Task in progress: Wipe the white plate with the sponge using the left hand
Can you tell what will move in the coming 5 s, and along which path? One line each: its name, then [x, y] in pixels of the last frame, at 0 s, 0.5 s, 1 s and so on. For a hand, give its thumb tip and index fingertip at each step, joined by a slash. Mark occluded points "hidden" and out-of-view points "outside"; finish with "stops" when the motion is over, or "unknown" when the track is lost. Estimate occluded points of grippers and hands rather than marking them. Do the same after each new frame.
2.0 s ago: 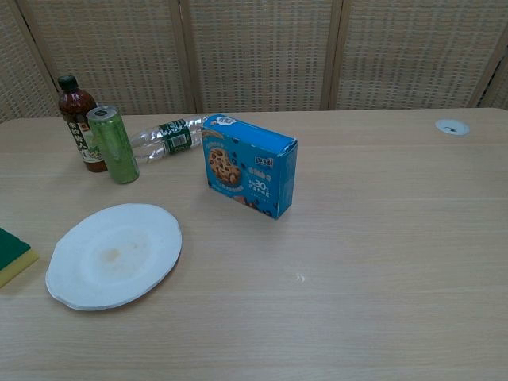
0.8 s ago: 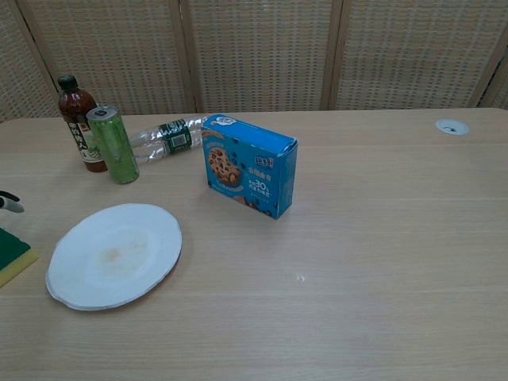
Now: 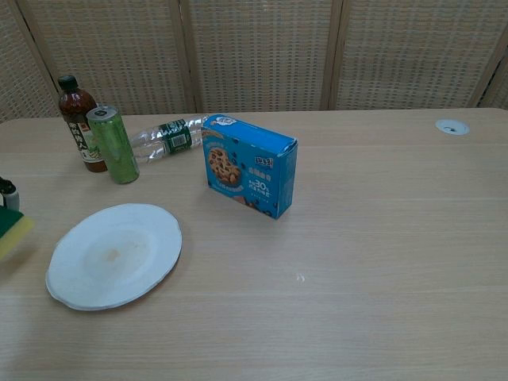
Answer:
green and yellow sponge: [2, 231] [64, 219] [93, 259] [119, 257] [125, 230] [131, 235] [105, 245] [131, 246] [113, 259] [97, 245] [76, 262]
white plate: [113, 256] [113, 256] [113, 256] [135, 254] [147, 253] [149, 254] [143, 261] [141, 263] [111, 278] [99, 281] [98, 280]
left robot hand: [0, 253]/[13, 213] [52, 243]/[87, 200] [82, 282]/[118, 242] [113, 279]/[147, 241] [122, 254]/[150, 216] [126, 258]/[156, 224] [99, 270]/[134, 234] [126, 269]/[158, 234] [104, 283]/[141, 247] [93, 270]/[127, 231] [71, 289]/[109, 249]

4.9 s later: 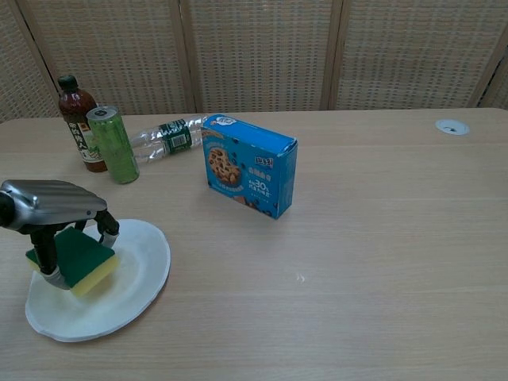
green and yellow sponge: [73, 261] [88, 266] [133, 233] [128, 245] [112, 257] [101, 260] [123, 244] [133, 239] [122, 246] [128, 239] [121, 241]
white plate: [98, 280] [100, 280] [123, 261] [123, 261] [119, 264] [113, 267] [129, 256] [137, 252] [122, 262] [115, 264] [99, 277]
left robot hand: [67, 288]/[106, 248] [84, 291]/[121, 253] [132, 256]/[160, 221] [124, 266]/[155, 232] [107, 280]/[141, 244] [95, 285]/[131, 247] [118, 266]/[148, 230] [131, 262]/[156, 225] [119, 269]/[147, 233] [122, 262]/[153, 227] [116, 265]/[147, 228]

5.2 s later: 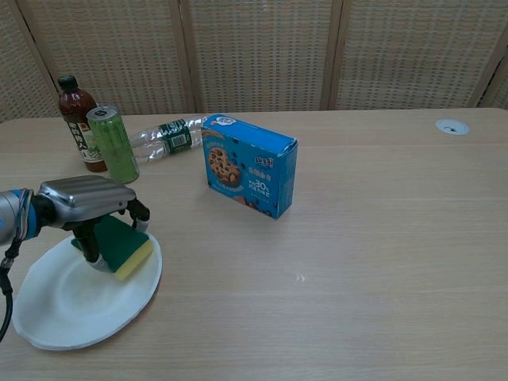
green and yellow sponge: [112, 246] [75, 265] [74, 264] [107, 248] [106, 244] [122, 244] [154, 246] [152, 238] [143, 242] [134, 234] [72, 192]
white plate: [87, 287] [87, 287] [95, 283] [124, 266] [130, 263] [149, 255] [153, 253] [156, 252] stops
left robot hand: [108, 271]/[139, 233] [67, 293]/[106, 252] [68, 291]/[105, 251] [105, 274]/[136, 236] [104, 269]/[135, 232] [117, 267]/[149, 231] [151, 269]/[180, 233] [149, 260]/[177, 224] [143, 266]/[170, 229] [136, 257]/[161, 219] [74, 217]/[99, 177]

